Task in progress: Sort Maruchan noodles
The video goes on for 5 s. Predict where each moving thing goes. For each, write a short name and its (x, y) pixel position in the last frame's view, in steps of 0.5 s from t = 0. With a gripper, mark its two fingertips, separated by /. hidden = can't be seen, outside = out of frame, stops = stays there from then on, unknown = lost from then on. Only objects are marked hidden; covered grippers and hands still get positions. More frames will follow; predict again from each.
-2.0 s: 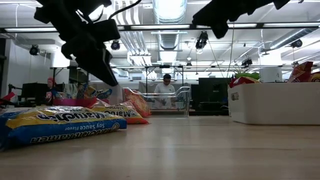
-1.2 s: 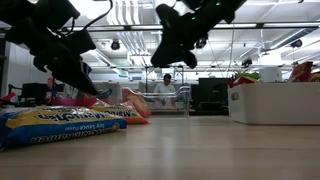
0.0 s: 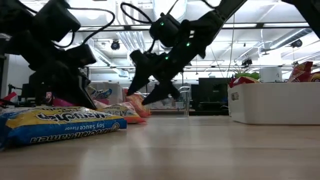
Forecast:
orange Maruchan ramen packet: (114, 112) (112, 112) (111, 112) (111, 112) (110, 111) (108, 110) (108, 106) (103, 90) (111, 73) (125, 63) (145, 73)
robot's left gripper: (95, 111)/(94, 111) (90, 115)/(90, 115) (88, 118)/(88, 118) (88, 118)/(88, 119) (90, 117)/(90, 117) (91, 116)/(90, 116) (92, 114)/(92, 114) (97, 90)/(97, 90) (96, 44)/(95, 43) outside outside
robot's right gripper: (129, 95)/(142, 103) (123, 103)/(136, 112) (121, 101)/(133, 110) (119, 100)/(131, 109) (111, 105)/(121, 115) (109, 103)/(115, 109) (111, 104)/(112, 105) (110, 88)/(110, 90) (116, 60)/(116, 61) (127, 45)/(128, 46) (142, 52)/(143, 53)

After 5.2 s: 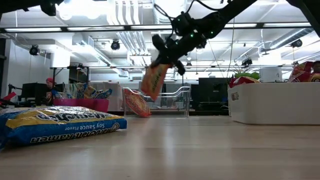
orange Maruchan ramen packet: (154, 80) (171, 95) (181, 97) stops
robot's left gripper: outside outside outside outside outside (94, 18)/(94, 17) (99, 30)/(98, 27) (103, 43)/(102, 40) (79, 68)/(80, 64) (54, 94)/(61, 85) (58, 109)/(72, 98)
robot's right gripper: (151, 65)/(152, 66) (169, 82)/(169, 82) (178, 82)/(179, 82) (180, 82)/(183, 82) (178, 67)/(182, 67) (177, 43)/(179, 44) (199, 44)/(200, 46) (205, 17)/(204, 20) outside (213, 3)/(211, 5) outside/(210, 0)

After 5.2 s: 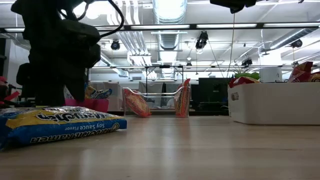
blue soy sauce ramen packet: (56, 125) (56, 124) (55, 122) (54, 121) (57, 112) (78, 84) (92, 58) (79, 64) (73, 74) (74, 83) (74, 86)
robot's left gripper: (64, 113)/(80, 101) (68, 118)/(85, 107) (66, 128)/(81, 120) (70, 124)/(76, 121) (77, 113)/(77, 113) (100, 65)/(100, 65) (102, 50)/(102, 50) (81, 57)/(81, 57) (79, 67)/(79, 67) (80, 85)/(80, 85) (82, 92)/(82, 92)

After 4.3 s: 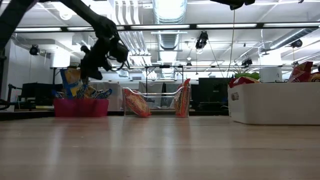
blue soy sauce ramen packet: (74, 82) (74, 85) (74, 88) (73, 89) (71, 94) stops
crumpled orange Maruchan ramen packet: hidden hidden hidden hidden hidden hidden hidden hidden hidden (311, 122) (289, 122)
robot's left gripper: (80, 77)/(80, 77) (82, 94)/(82, 94) (82, 81)/(83, 83) (74, 72)/(76, 75) (69, 91)/(70, 93) (83, 75)/(85, 77) (117, 55)/(118, 56) (106, 41)/(103, 41) (95, 47)/(92, 45) (99, 43)/(96, 41) (113, 27)/(111, 24)
robot's right gripper: outside outside outside outside outside outside (205, 6)/(204, 12) (219, 15)/(219, 23) outside outside (203, 45)/(202, 46)

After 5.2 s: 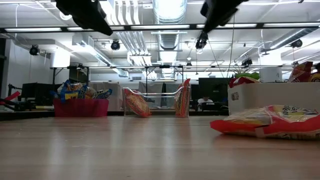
crumpled orange Maruchan ramen packet: (275, 123) (275, 123) (253, 121) (248, 121) (246, 121) (235, 120) (225, 120) (217, 120) (216, 119) (203, 111) (167, 113)
robot's left gripper: (111, 33)/(108, 30) (111, 43)/(109, 40) (115, 39)/(114, 36) (117, 51)/(116, 49) (122, 56)/(120, 54) (124, 53)/(123, 52) (152, 36)/(152, 34) (182, 78)/(184, 79) (208, 103)/(210, 104) (194, 120)/(195, 121) (149, 105)/(150, 106)
robot's right gripper: (210, 25)/(206, 30) outside/(316, 88) (198, 71)/(196, 71) (190, 41)/(187, 44) (289, 91)/(278, 94) (219, 94)/(214, 95) (160, 24)/(160, 26) (177, 9)/(175, 12) outside outside outside/(186, 1)

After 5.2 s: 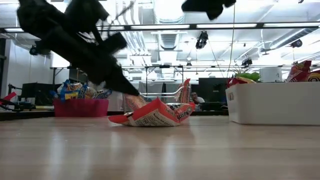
crumpled orange Maruchan ramen packet: (154, 114) (154, 114) (154, 114) (154, 114) (155, 114) (155, 113) (154, 108) (153, 103) (156, 66) (162, 50) (164, 60)
robot's left gripper: (138, 94)/(138, 95) (133, 69)/(132, 67) (135, 78)/(135, 77) (136, 104)/(135, 104) (133, 117)/(133, 118) (134, 119)/(134, 120) (134, 119)/(134, 120) (135, 114)/(134, 114) (131, 65)/(130, 64) (120, 5)/(120, 4) (106, 4)/(108, 4)
robot's right gripper: (183, 7)/(183, 8) (180, 53)/(180, 53) (174, 84)/(174, 84) (173, 92)/(179, 97) (167, 95)/(180, 106) (153, 97)/(165, 114) (149, 91)/(158, 108) (153, 93)/(153, 95) (156, 50)/(156, 50) (163, 37)/(163, 37) (164, 62)/(164, 62)

